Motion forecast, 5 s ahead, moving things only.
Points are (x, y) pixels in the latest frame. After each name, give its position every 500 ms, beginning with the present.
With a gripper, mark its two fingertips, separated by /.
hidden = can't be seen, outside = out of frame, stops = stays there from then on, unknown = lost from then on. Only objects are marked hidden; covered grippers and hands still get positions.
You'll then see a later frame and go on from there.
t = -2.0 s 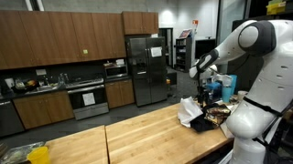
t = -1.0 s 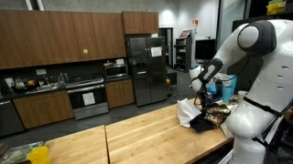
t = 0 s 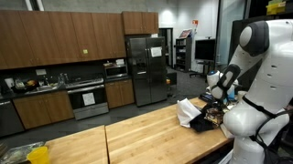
gripper: (222, 105)/(222, 113) (231, 115)/(228, 120) (235, 123)/(231, 126) (229, 122)/(226, 126) (231, 122)/(230, 125) (235, 126)/(235, 130) (240, 131)/(241, 134) stops

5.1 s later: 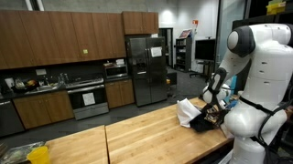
cream canvas tote bag: (238, 122) (238, 122) (238, 122) (239, 120) (245, 115) (244, 106) (231, 103) (215, 103) (213, 105) (211, 107) (207, 105)
white cloth: (188, 112) (188, 112) (188, 112) (188, 112) (187, 113) (186, 114) (183, 116) (181, 118) stops
gripper: (240, 130)/(241, 134) (245, 134)/(242, 139) (246, 138)/(245, 139) (248, 134)/(248, 134) (259, 112)/(259, 113) (253, 87)/(253, 87) (224, 74)/(224, 74) (201, 79)/(201, 79) (193, 90)/(193, 91) (192, 93)/(192, 93) (194, 90)/(195, 90)

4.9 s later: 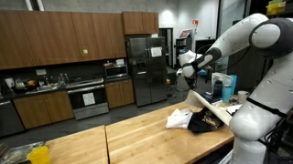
cream canvas tote bag: (210, 108) (198, 94) (186, 80) (166, 88) (144, 101) (140, 108) (145, 113) (147, 117) (141, 117) (133, 118) (131, 128)
gripper: (192, 92)/(193, 93) (204, 75)/(205, 75) (194, 46)/(195, 47) (164, 55)/(164, 56) (141, 77)/(142, 77) (135, 81)/(135, 81) (146, 89)/(146, 89) (148, 92)/(148, 92) (134, 93)/(135, 93) (128, 92)/(129, 92) (127, 92)/(131, 92)

